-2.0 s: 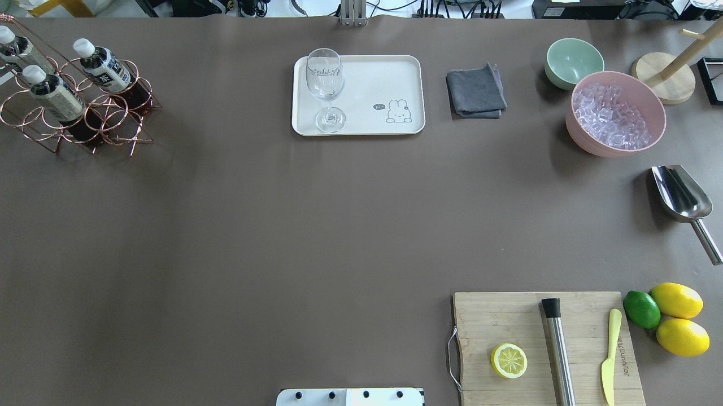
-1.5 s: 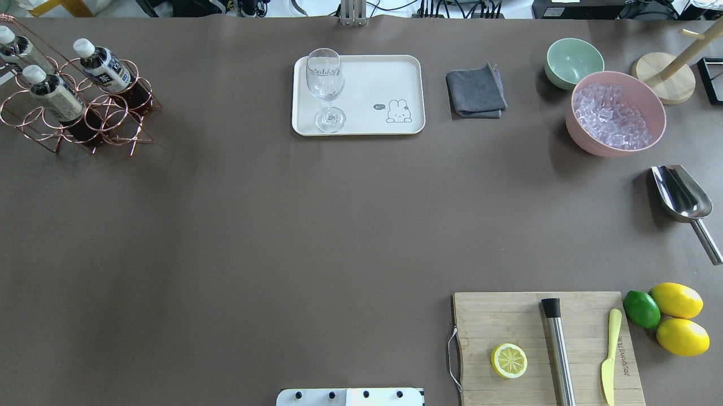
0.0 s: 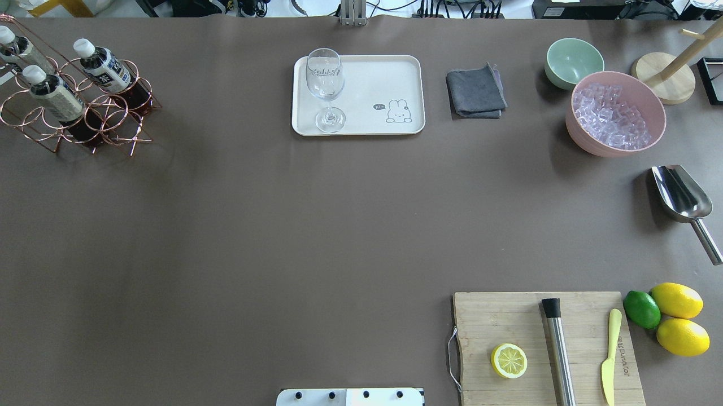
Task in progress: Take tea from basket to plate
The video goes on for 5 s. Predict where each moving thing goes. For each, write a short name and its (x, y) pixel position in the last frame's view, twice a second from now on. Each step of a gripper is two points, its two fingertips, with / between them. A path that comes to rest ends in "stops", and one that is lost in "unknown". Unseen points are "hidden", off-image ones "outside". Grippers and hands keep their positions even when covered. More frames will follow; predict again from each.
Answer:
robot's right gripper: outside outside outside outside (691, 117)/outside (624, 106)/(666, 89) (586, 101)/(627, 79) (570, 105)/(609, 81) (565, 110)/(604, 86) (562, 114)/(600, 90) (563, 116)/(601, 92)

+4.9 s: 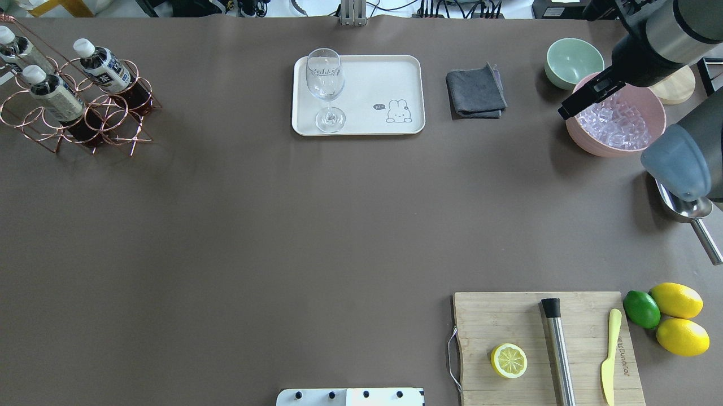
copper wire basket: (75, 97) (73, 98) (74, 103) (98, 106) (142, 114) (211, 137) (252, 149) (271, 193) (300, 200) (325, 212) (326, 202)
tea bottle with white cap: (113, 77) (112, 77) (117, 74) (142, 68) (189, 72) (257, 100) (298, 114) (318, 163) (343, 168) (365, 183) (366, 172)
tea bottle with white cap: (64, 106) (62, 107) (62, 112) (87, 114) (135, 120) (209, 149) (255, 166) (274, 210) (301, 215) (327, 230) (328, 217)
tea bottle with white cap: (33, 63) (29, 65) (21, 72) (35, 74) (74, 77) (149, 111) (195, 127) (216, 176) (247, 173) (271, 191) (272, 176)
robot's left gripper: outside outside outside outside (56, 17)/(57, 5) (172, 72)/(173, 60) (216, 95)/(216, 83) (241, 131)/(240, 119) (285, 169)/(284, 157) (308, 168)/(307, 156) (317, 169)/(316, 158)
robot's right gripper: (563, 116)/(601, 92) (564, 116)/(602, 92) (564, 116)/(602, 92) (562, 118)/(600, 93) (562, 120)/(599, 96) (563, 122)/(601, 98) (562, 124)/(599, 100) (560, 126)/(597, 102) (560, 127)/(597, 102) (560, 127)/(597, 103) (564, 131)/(601, 107)

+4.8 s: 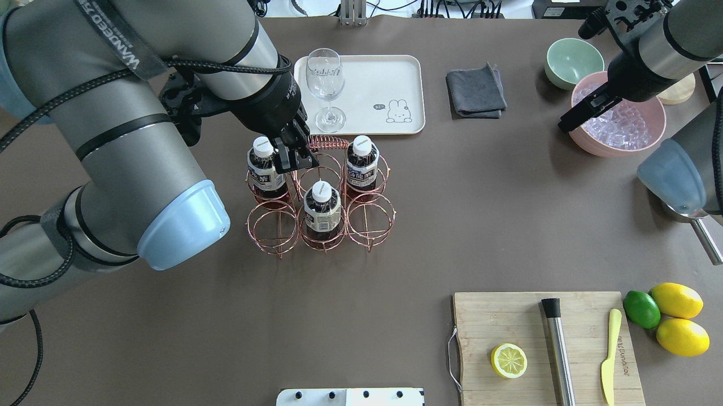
copper wire basket: (322, 198) (333, 208) (332, 209) (332, 209) stops
tea bottle with white cap: (363, 168) (372, 179) stops
tea bottle with white cap: (323, 213) (335, 224) (334, 226) (333, 227) (332, 228) stops
tea bottle with white cap: (268, 170) (279, 185) stops
robot's right gripper: (562, 128)/(599, 105) (562, 133)/(599, 108) (561, 133)/(598, 108) (538, 123)/(570, 94) (484, 128)/(514, 97) (411, 161)/(443, 130) (388, 177)/(417, 144) (386, 171)/(406, 148) (379, 168)/(392, 153) (375, 168)/(388, 152) (357, 165)/(379, 139)

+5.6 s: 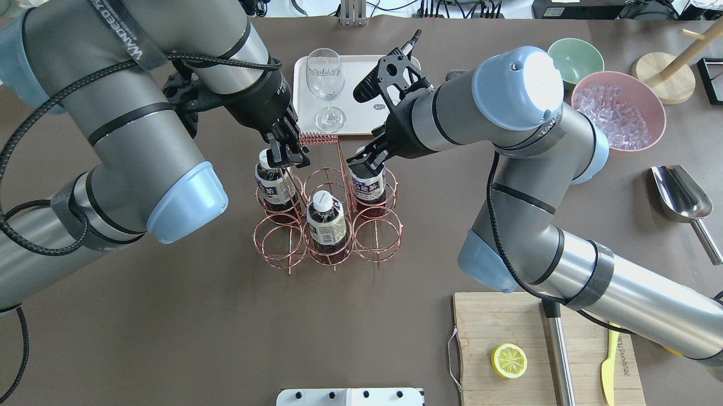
tea bottle with white cap: (369, 182) (370, 182) (371, 183) (370, 184) (369, 185) (369, 187) (369, 189) (371, 184) (377, 174) (383, 160) (394, 138)
robot's right gripper: (352, 163)/(375, 137) (354, 166)/(376, 141) (352, 170)/(372, 147) (357, 173)/(375, 152) (360, 169)/(371, 157) (360, 171)/(371, 158) (360, 173)/(370, 159) (360, 177)/(370, 162) (369, 165)/(379, 149) (379, 142)/(390, 126) (392, 117)/(403, 102)

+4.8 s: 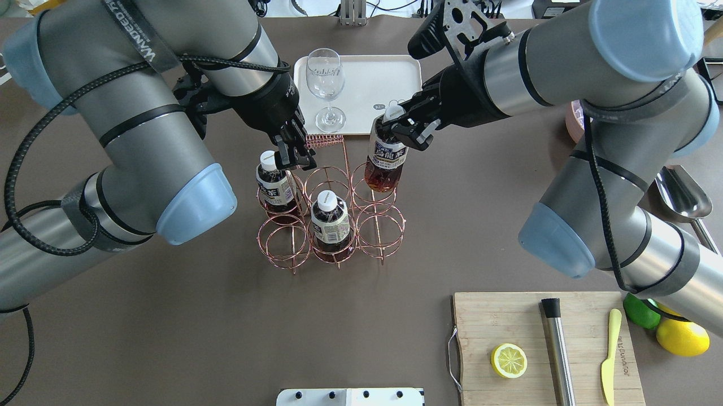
copper wire basket: (330, 208) (329, 206) (329, 201) (311, 181) (242, 161) (138, 149) (57, 151) (34, 150) (34, 124) (38, 99) (31, 117)
tea bottle with white cap: (387, 149) (403, 113) (412, 78) (411, 57) (404, 45) (392, 43) (384, 46) (386, 56) (388, 61) stops
tea bottle with white cap: (332, 226) (331, 224) (330, 218) (312, 198) (238, 178) (122, 165) (30, 163) (7, 161) (12, 136) (18, 110) (10, 126)
tea bottle with white cap: (278, 186) (277, 186) (275, 184) (258, 165) (188, 141) (78, 122) (6, 127) (1, 135) (4, 108) (7, 81) (3, 95)
robot's left gripper: (310, 171)/(309, 161) (309, 171)/(308, 160) (296, 159)/(295, 148) (239, 139)/(240, 127) (118, 110)/(120, 99) outside outside outside outside outside outside
robot's right gripper: (385, 130)/(396, 114) (403, 89)/(414, 74) (408, 43)/(421, 30) (402, 12)/(415, 2) (394, 5)/outside (386, 5)/outside (379, 22)/(391, 15) (384, 32)/(396, 25) (384, 38)/(397, 30) (384, 40)/(396, 33) (377, 43)/(403, 28)

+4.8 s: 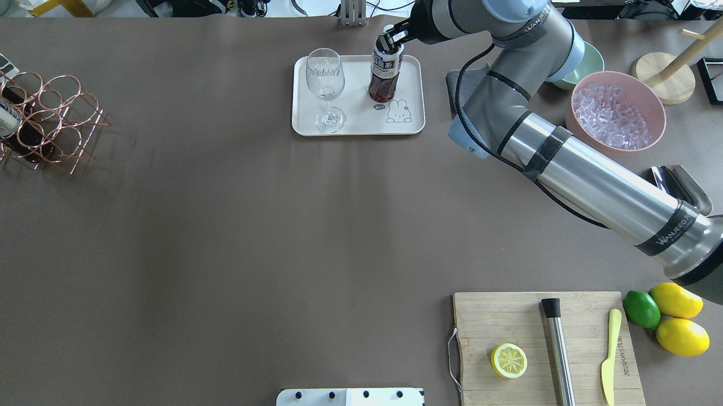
robot's right gripper: (379, 41)/(399, 30) (373, 43)/(407, 24) (394, 48)/(429, 27) (479, 52)/(512, 32) (631, 88)/(663, 71) outside outside outside stops

